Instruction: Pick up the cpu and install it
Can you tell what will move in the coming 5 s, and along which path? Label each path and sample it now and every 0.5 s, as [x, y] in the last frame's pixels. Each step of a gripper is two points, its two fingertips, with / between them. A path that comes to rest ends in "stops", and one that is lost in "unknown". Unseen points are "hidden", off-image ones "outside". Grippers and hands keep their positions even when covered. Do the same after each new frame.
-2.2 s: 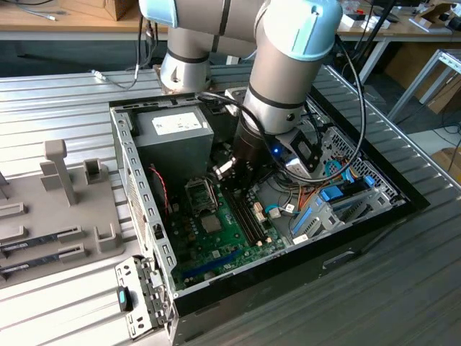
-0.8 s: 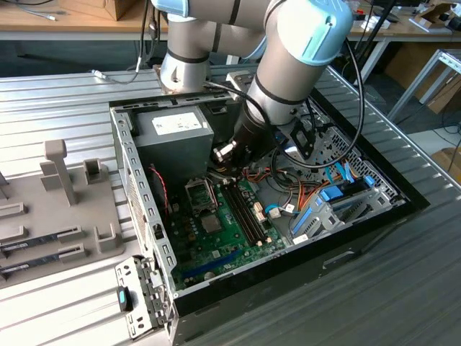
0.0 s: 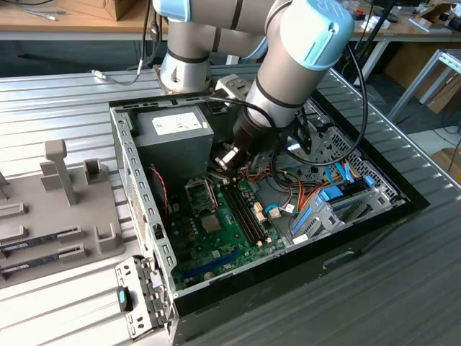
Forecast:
gripper: [231, 176]/[231, 176] [230, 176]/[230, 177] [230, 177]/[230, 178] [230, 178]/[230, 179] [231, 178]/[231, 178] [230, 177]/[229, 177] [225, 175]/[225, 175] [224, 175]/[224, 176] [223, 176]/[223, 176] [221, 178]/[221, 178] [217, 177]/[217, 177]

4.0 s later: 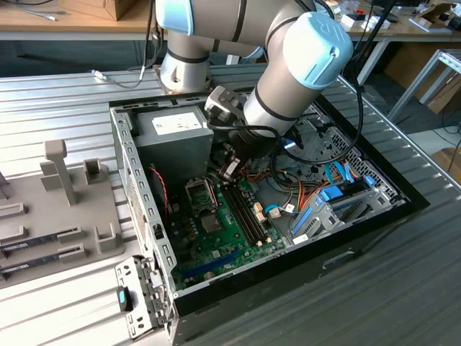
gripper: [223, 176]/[223, 176] [221, 178]/[221, 178] [217, 177]/[217, 177] [215, 179]/[214, 179] [213, 179]/[213, 180] [211, 180]/[211, 180] [212, 179]/[212, 180] stops

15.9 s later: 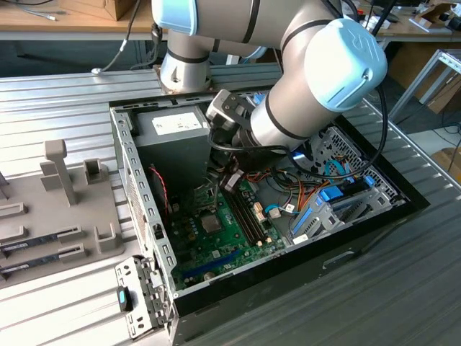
metal CPU socket load plate: [205, 199] [205, 200] [205, 200] [205, 200] [206, 200] [206, 201] [206, 201] [206, 202] [207, 204] [207, 205] [210, 223]
gripper: [222, 180]/[222, 180] [222, 181]/[222, 181] [223, 182]/[223, 182] [223, 182]/[223, 182] [223, 183]/[223, 183] [224, 184]/[223, 184] [224, 185]/[224, 185] [225, 187]/[225, 187] [226, 189]/[226, 189] stops

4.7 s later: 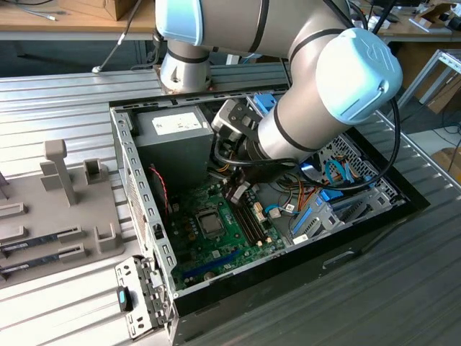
gripper: [227, 190]/[227, 190] [227, 190]/[227, 190] [229, 188]/[229, 188] [230, 186]/[230, 186] [227, 178]/[227, 178] [220, 176]/[220, 176] [219, 182]/[219, 182] [223, 191]/[223, 191] [223, 193]/[223, 193] stops

